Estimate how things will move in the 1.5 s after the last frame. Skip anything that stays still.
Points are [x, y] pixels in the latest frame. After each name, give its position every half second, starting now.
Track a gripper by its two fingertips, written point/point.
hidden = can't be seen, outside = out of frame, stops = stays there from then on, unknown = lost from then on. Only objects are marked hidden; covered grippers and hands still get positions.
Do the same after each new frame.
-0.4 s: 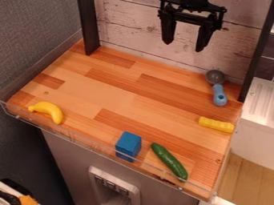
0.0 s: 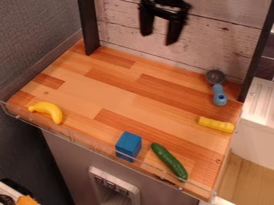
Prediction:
black robot gripper: [145, 36]/[168, 45] [115, 24]/[126, 33] [98, 38]/[111, 47] [82, 53]/[96, 61]

